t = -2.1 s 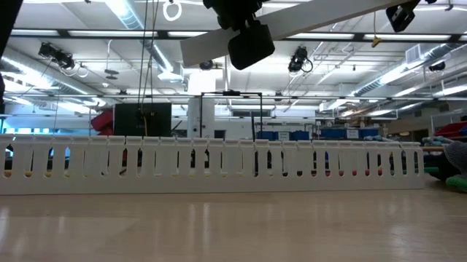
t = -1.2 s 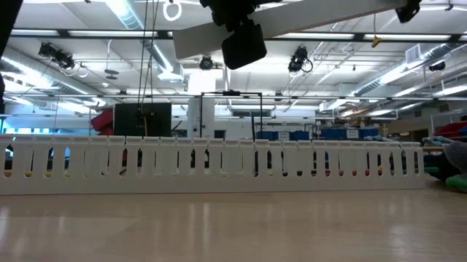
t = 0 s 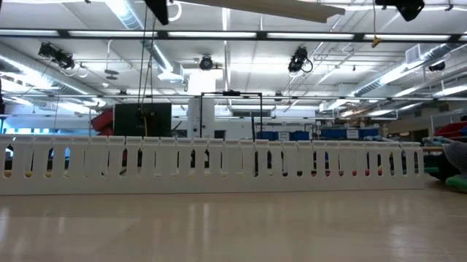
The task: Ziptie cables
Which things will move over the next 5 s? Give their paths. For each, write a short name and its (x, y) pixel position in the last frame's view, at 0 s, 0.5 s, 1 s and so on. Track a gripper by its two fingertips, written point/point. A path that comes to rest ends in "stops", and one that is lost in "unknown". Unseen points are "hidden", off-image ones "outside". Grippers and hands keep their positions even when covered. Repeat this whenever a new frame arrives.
long white duct cover: (190, 0) (157, 39) (161, 80) (161, 85) (162, 112) (161, 150) stops
robot's left gripper: (168, 23)/(164, 11) (124, 72)/(110, 61) (112, 119)/(93, 112) (111, 125)/(93, 120) (111, 128)/(91, 123) (112, 128)/(95, 124) (53, 116)/(26, 114) outside (32, 74)/(1, 78) (90, 44)/(69, 48) (117, 63)/(103, 76)
robot's right gripper: outside/(375, 0) (360, 1)/(350, 17) (358, 5)/(347, 23) outside/(338, 9) outside/(316, 12) outside/(311, 17) (331, 6)/(316, 26) (329, 12)/(315, 30) (326, 21)/(314, 38) (327, 21)/(314, 38) (330, 26)/(317, 42)

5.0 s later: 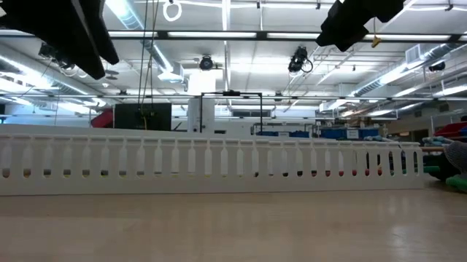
long white duct cover: (161, 151) (161, 151) (161, 151) (161, 151) (156, 140) (146, 84) (118, 88) (84, 107) (51, 127) (62, 91) (62, 91)
robot's left gripper: (117, 63)/(103, 76) (22, 80)/outside outside (14, 149)/outside (19, 145)/outside (3, 91)/outside outside outside (49, 73)/(46, 72) (96, 60)/(95, 59) (125, 82)/(132, 78)
robot's right gripper: (330, 26)/(317, 42) (322, 30)/(311, 45) (318, 28)/(308, 43) (317, 32)/(307, 46) (316, 35)/(306, 48) (315, 36)/(305, 49) (318, 35)/(307, 47) (335, 24)/(321, 41) (342, 21)/(326, 38) (345, 25)/(328, 42) (350, 33)/(333, 48)

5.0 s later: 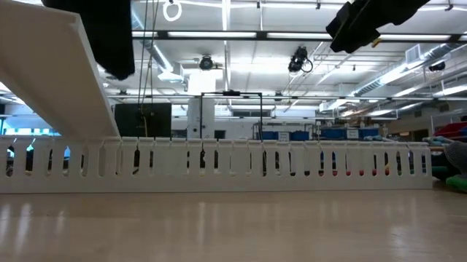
robot's left gripper: (128, 77)/(133, 74) (115, 104)/(137, 99) (149, 98)/(171, 89) (176, 95)/(178, 87) (144, 100)/(107, 107) (112, 110)/(70, 110) (132, 127)/(74, 128) (129, 140)/(70, 140) (131, 152)/(70, 151) (126, 151)/(70, 151) (124, 151)/(77, 152)
robot's right gripper: (350, 32)/(333, 48) (359, 76)/(344, 81) (366, 83)/(350, 87) (362, 85)/(348, 89) (349, 88)/(341, 94) (342, 89)/(338, 95) (344, 99)/(340, 105) stops

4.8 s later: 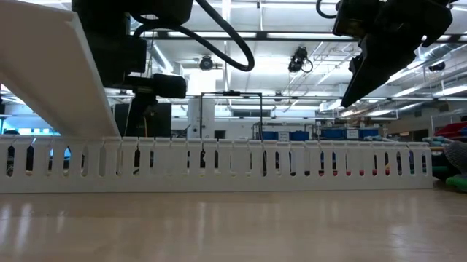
long white duct cover: (61, 90) (75, 89) (135, 86) (124, 87) (128, 99) (133, 110) (131, 113) (131, 116) (133, 121) stops
robot's left gripper: (124, 151)/(76, 152) (123, 151)/(77, 151) (123, 110)/(85, 106) (80, 99)/(54, 90) (80, 120)/(54, 115) (88, 131)/(65, 126) (91, 130)/(68, 128) (93, 132)/(67, 131) (90, 138)/(62, 137) (90, 138)/(63, 137) (81, 138)/(52, 135)
robot's right gripper: (347, 100)/(342, 105) (347, 100)/(342, 105) (347, 100)/(342, 105) (349, 101)/(342, 105) (347, 92)/(338, 98) (348, 91)/(338, 98) (347, 87)/(336, 94) (343, 88)/(333, 96) (344, 85)/(333, 94) (317, 43)/(309, 54) (287, 76)/(287, 76)

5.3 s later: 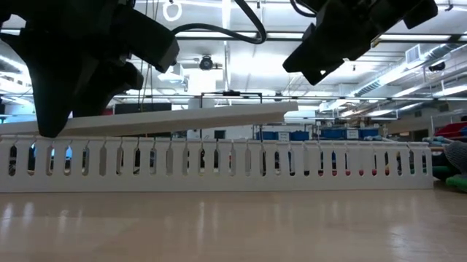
long white duct cover: (131, 123) (128, 123) (125, 124) (121, 124) (115, 124) (117, 124) (112, 130) (104, 136) (107, 130) (111, 124) (113, 120)
white slotted cable duct: (215, 164) (213, 165) (211, 165) (209, 165) (206, 165) (206, 165) (204, 165) stops
robot's left gripper: (80, 138)/(51, 135) (77, 138)/(48, 134) (73, 137)/(45, 134) (69, 137)/(41, 133) (54, 135)/(26, 129) (57, 136)/(29, 130) (56, 135)/(27, 130) (42, 146)/(5, 143) (50, 130)/(20, 122) (34, 128)/outside (48, 131)/(17, 125)
robot's right gripper: (284, 67)/(284, 67) (268, 82)/(268, 82) (266, 77)/(266, 77) (267, 78)/(267, 78) (263, 83)/(263, 83) (260, 82)/(260, 82) (251, 107)/(251, 107) stops

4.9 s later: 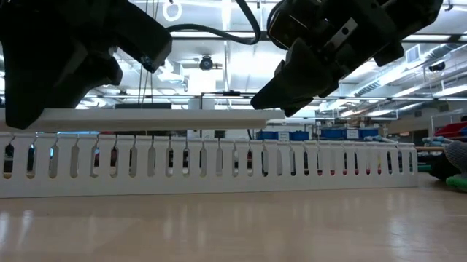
long white duct cover: (113, 119) (112, 124) (110, 129) stops
white slotted cable duct: (201, 165) (204, 166) (208, 166) (210, 166) (211, 166) (212, 166) (213, 166) (206, 165) (202, 165) (205, 165) (208, 165)
robot's left gripper: (47, 131)/(17, 125) (33, 139)/outside (30, 144)/outside (30, 144)/outside (35, 145)/outside (38, 145)/outside (40, 146)/(1, 144) (39, 145)/(1, 145) (39, 146)/outside (36, 146)/outside (35, 145)/outside
robot's right gripper: (252, 105)/(252, 105) (251, 103)/(251, 103) (252, 103)/(251, 103) (251, 102)/(251, 102) (247, 115)/(247, 115) (254, 112)/(254, 112) (331, 114)/(331, 114) (305, 166)/(305, 166) (290, 160)/(290, 160) (289, 144)/(289, 144) (292, 113)/(292, 113)

